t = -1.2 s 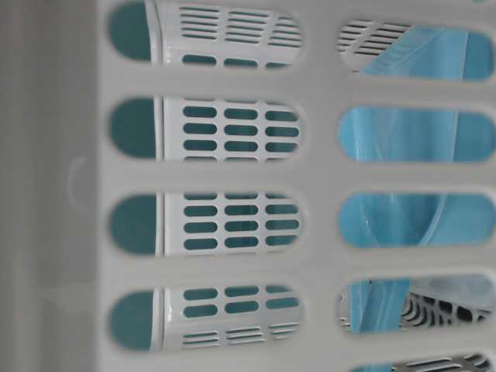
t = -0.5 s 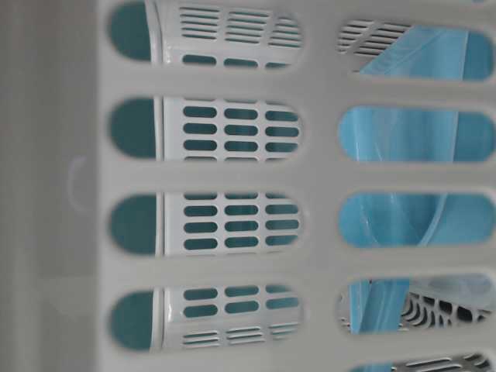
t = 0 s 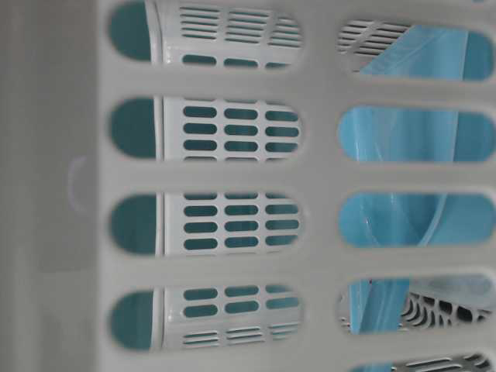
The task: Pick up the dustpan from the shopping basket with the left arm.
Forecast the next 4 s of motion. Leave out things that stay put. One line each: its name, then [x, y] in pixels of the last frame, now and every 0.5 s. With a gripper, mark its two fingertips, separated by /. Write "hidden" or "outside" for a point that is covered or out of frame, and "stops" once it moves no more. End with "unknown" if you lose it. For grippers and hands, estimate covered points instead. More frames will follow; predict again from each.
blue plastic dustpan: [425, 177] [425, 177] [425, 165] [424, 158] [422, 155] hidden hidden hidden hidden
black robot gripper: outside [259, 289]/[246, 251] [382, 308]/[371, 261] [451, 303]/[443, 267] [448, 274]/[445, 265] outside outside outside outside

